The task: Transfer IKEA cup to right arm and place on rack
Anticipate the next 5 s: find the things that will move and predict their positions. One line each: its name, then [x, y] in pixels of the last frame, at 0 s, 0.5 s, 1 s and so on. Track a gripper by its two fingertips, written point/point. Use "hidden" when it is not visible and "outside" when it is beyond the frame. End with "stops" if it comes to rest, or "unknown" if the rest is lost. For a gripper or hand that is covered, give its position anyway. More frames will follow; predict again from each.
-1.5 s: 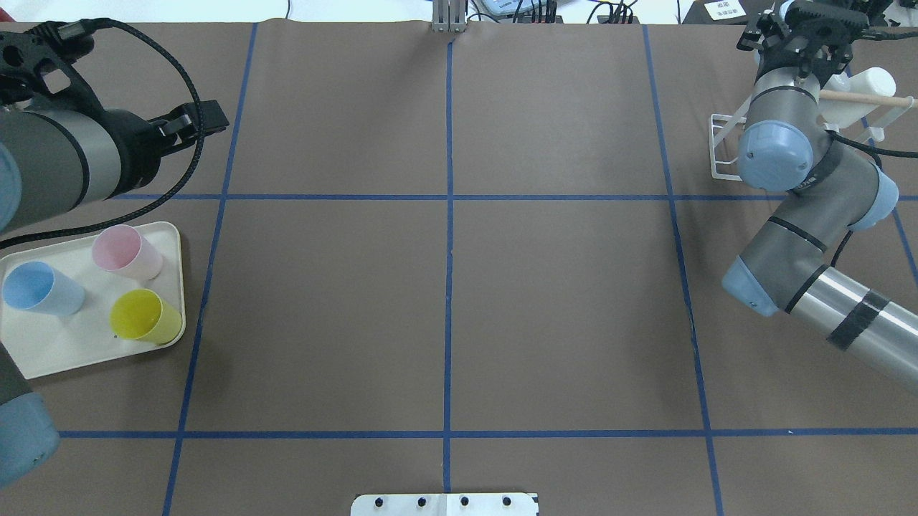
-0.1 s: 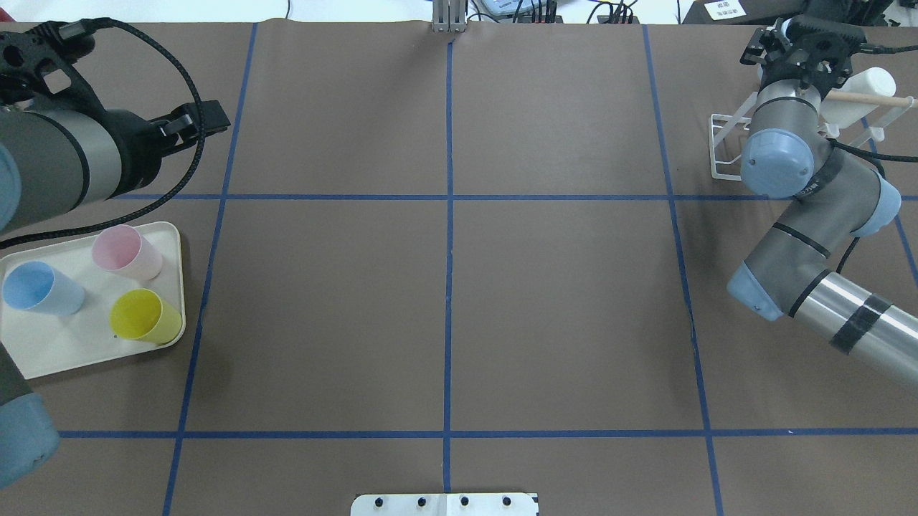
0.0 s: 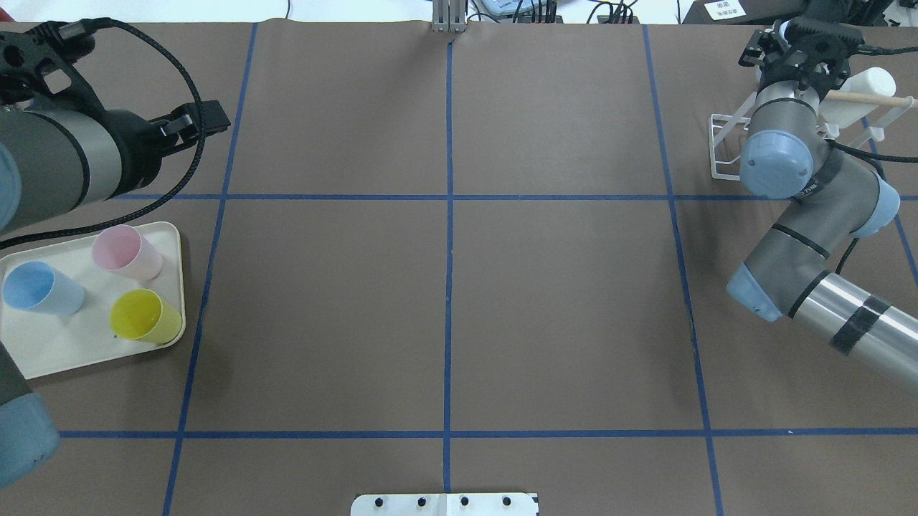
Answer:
pale blue cup: [779, 67] [772, 75] [765, 83] [763, 86] [763, 86] [763, 86] [763, 86] hidden hidden hidden hidden
robot's left gripper: [153, 152]/[218, 123] [153, 152]/[218, 123] [154, 153]/[218, 124] [156, 154]/[220, 124] [143, 147]/[208, 117] [73, 151]/[147, 130] [2, 221]/[79, 209] outside/[2, 230] outside outside outside/[9, 267]
robot's right gripper: [777, 26]/[819, 35] [769, 34]/[810, 43] [765, 38]/[810, 48] [755, 36]/[813, 50] [748, 3]/[807, 19] outside outside/[730, 22] [625, 35]/[670, 65] [598, 63]/[641, 95] [591, 70]/[633, 102] [589, 73]/[631, 104]

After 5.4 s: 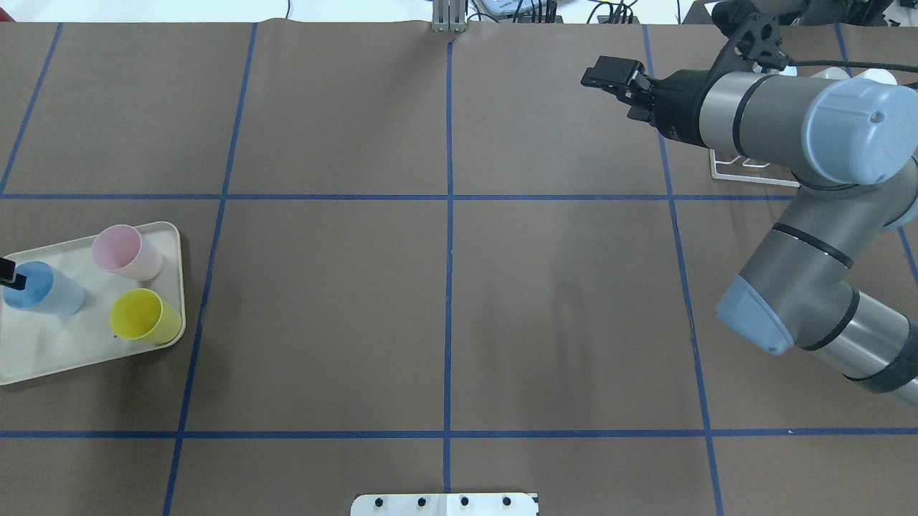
blue cup: [43, 290] [43, 290] [40, 292] [19, 265] [12, 226] [59, 151] [107, 77] [225, 64] [327, 70] [384, 57] [405, 62]
robot's left gripper: outside/[22, 283] outside/[31, 296] [5, 299]/[26, 297] [4, 286]/[6, 286] outside outside [66, 84]/[68, 83] [218, 90]/[218, 89] [331, 101]/[331, 99] [387, 96]/[386, 94] [419, 91]/[418, 88]
robot's right gripper: [586, 79]/[628, 109] [586, 81]/[628, 111] [587, 82]/[629, 112] [587, 85]/[630, 115] [578, 92]/[619, 122] [566, 102]/[606, 133] [560, 99]/[599, 133] [549, 81]/[577, 128] [534, 58]/[552, 117] [501, 22]/[515, 93] [485, 17]/[499, 91]

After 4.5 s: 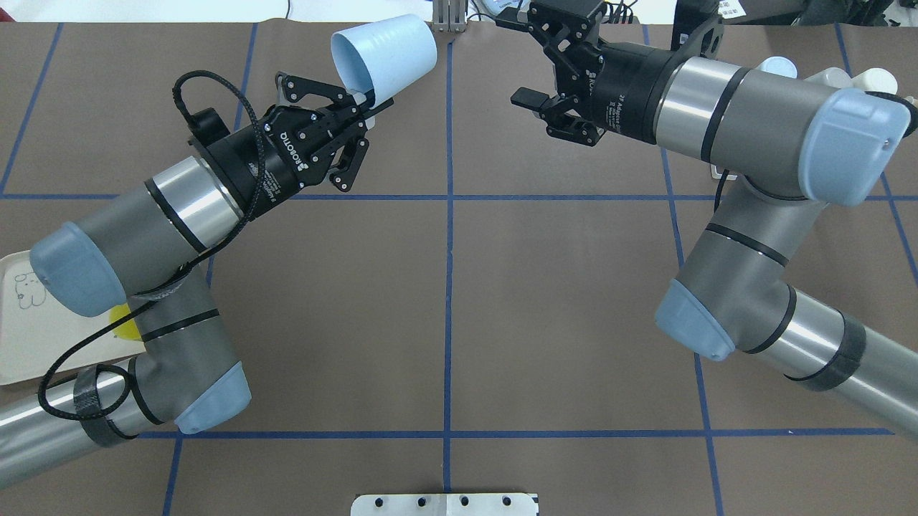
blue cup: [384, 57] [405, 62] [426, 67] [445, 72] [454, 79] [463, 87] [469, 95] [476, 101] [483, 95] [490, 83] [578, 59]
robot's left gripper: [387, 96]/[386, 94] [420, 91]/[419, 89] [446, 105]/[445, 103] [450, 108]/[449, 107] [458, 116]/[458, 114] [468, 120]/[467, 118] [478, 132]/[478, 130] [485, 138]/[484, 136] [483, 140]/[480, 133] [483, 164]/[462, 105] [477, 169]/[451, 100]
robot's right gripper: [501, 21]/[515, 93] [484, 17]/[499, 91] [477, 29]/[493, 101] [471, 38]/[488, 108] [471, 38]/[487, 109] [471, 40]/[487, 110] [469, 41]/[485, 111] [466, 43]/[482, 111] [466, 49]/[479, 102] [486, 29]/[496, 79] outside/[531, 48]

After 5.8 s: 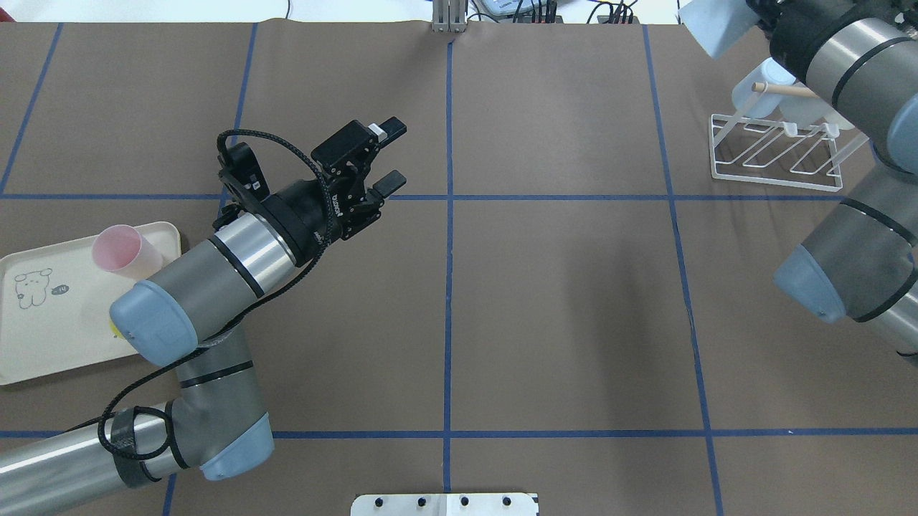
blue cup: [721, 19] [828, 31] [902, 67] hidden [913, 120] [899, 119] [888, 106] [887, 108] stops
robot's left gripper: [402, 172]/[401, 125] [332, 146]/[350, 104] [266, 119]/[300, 80] [175, 108]/[224, 80] [77, 98]/[141, 85] [58, 96]/[124, 86] stops
robot's right gripper: outside outside outside outside outside [899, 76]/outside [881, 71]/outside [880, 75]/outside [882, 78]/outside stops

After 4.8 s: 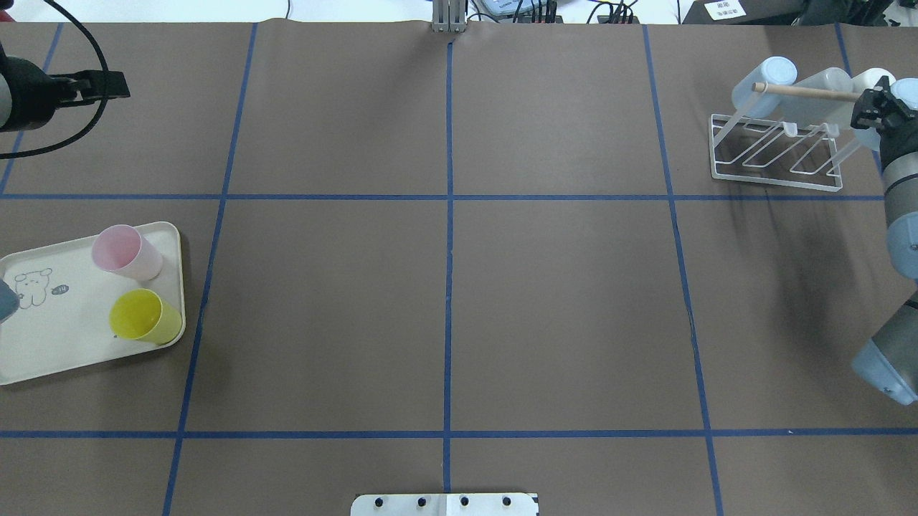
blue cup: [889, 113] [889, 117] [889, 120] [870, 141] [862, 152] [859, 153] [859, 153] [859, 153] [859, 153] [859, 153] hidden
robot's left gripper: [57, 99]/[123, 89] [57, 99]/[123, 89] [57, 98]/[123, 88] [57, 98]/[123, 88] [58, 98]/[123, 88] [58, 99]/[123, 88] [51, 124]/[116, 114] [6, 182]/[71, 175] outside/[54, 239] [18, 251]/[79, 239] [42, 237]/[101, 225]
robot's right gripper: [883, 80]/outside [883, 85]/outside [883, 87]/outside [884, 91]/outside [876, 96]/outside [876, 82]/outside [879, 47]/outside [848, 27]/[905, 43] [770, 8]/[816, 36] [708, 20]/[746, 55] [652, 36]/[688, 72]

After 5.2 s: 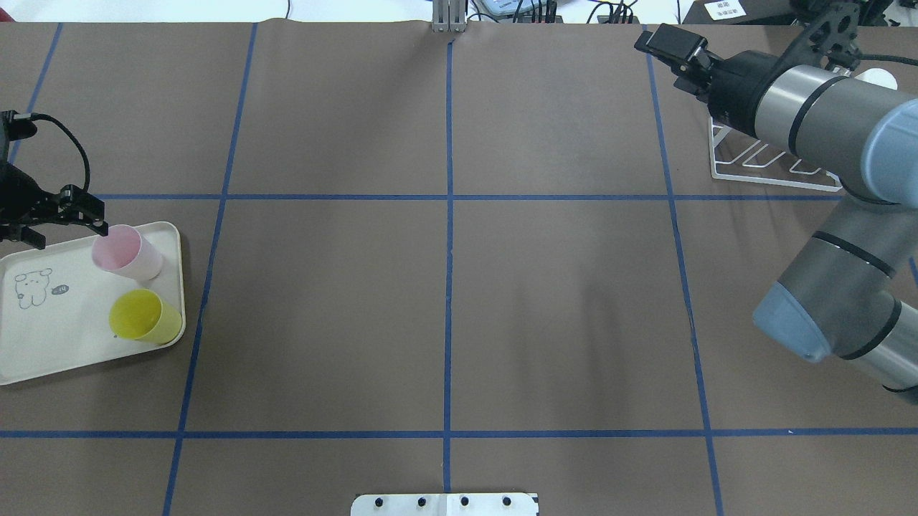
pink cup: [128, 254] [128, 254] [126, 254] [123, 254] [102, 242] [57, 162] [125, 90] [225, 63] [317, 59] [373, 81] [406, 102]
robot's left gripper: [47, 243]/[105, 232] [61, 261]/[117, 252] [77, 267]/[115, 261] [94, 271]/[111, 268] [83, 254]/[85, 253] [31, 175]/[33, 174] [97, 98]/[99, 97] [217, 93]/[218, 91] [320, 89]/[321, 86] [365, 114]/[364, 111] [427, 148]/[427, 145]
robot's right gripper: [639, 42]/[676, 78] [630, 51]/[667, 85] [628, 54]/[665, 88] [631, 58]/[668, 92] [630, 60]/[667, 94] [618, 68]/[653, 102] [596, 81]/[623, 121] [579, 77]/[598, 126] [542, 65]/[555, 123] [494, 66]/[503, 132] [477, 68]/[488, 133]

